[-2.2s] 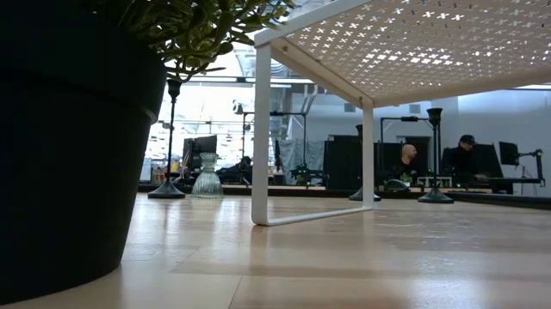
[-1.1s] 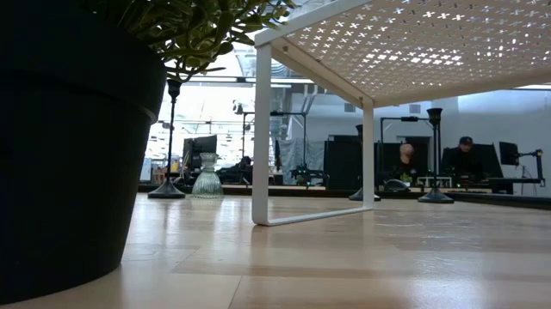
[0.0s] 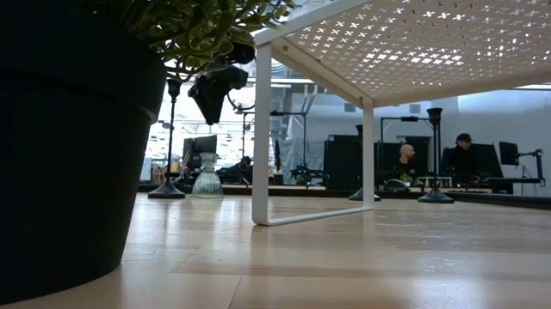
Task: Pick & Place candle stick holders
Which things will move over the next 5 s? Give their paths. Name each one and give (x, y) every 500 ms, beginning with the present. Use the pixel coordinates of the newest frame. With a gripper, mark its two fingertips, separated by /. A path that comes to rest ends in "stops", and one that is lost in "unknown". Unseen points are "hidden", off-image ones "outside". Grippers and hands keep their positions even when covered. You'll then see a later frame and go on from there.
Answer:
ribbed glass candle holder: (208, 176) (208, 176) (208, 176) (208, 176) (208, 176) (206, 176) (208, 169) (222, 129) (236, 83) hidden hidden
left gripper: (215, 124)/(209, 124) (214, 127)/(212, 127) (208, 136)/(214, 133) (206, 149)/(212, 146) (205, 160)/(209, 156) (204, 165)/(208, 161) (207, 157)/(210, 155) (218, 113)/(222, 111) (227, 65)/(232, 64) outside outside

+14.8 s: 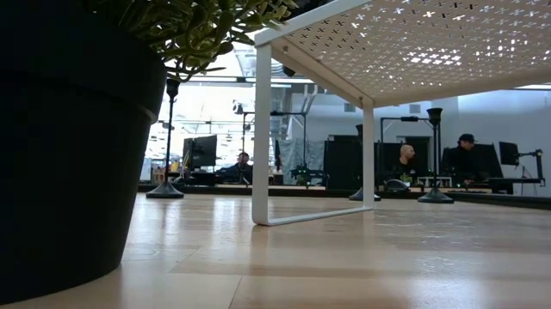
right gripper: outside outside outside outside outside (419, 112)/(448, 113) (417, 134)/(445, 137) (418, 146)/(438, 149) (426, 145)/(433, 146) outside outside

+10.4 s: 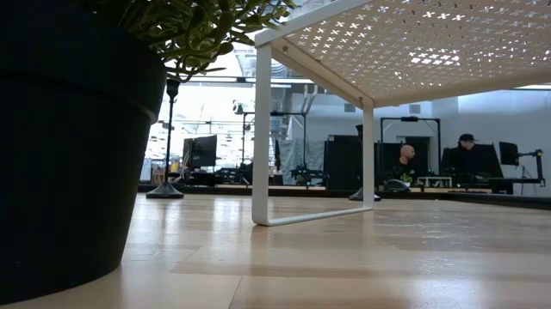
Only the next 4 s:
tall black candlestick holder: (168, 141) (168, 141) (168, 141) (168, 141) (168, 141) (168, 141) (168, 141) (177, 134) (225, 39)
left gripper: outside outside outside outside outside outside (164, 128)/(182, 123) (176, 120)/(182, 118) outside

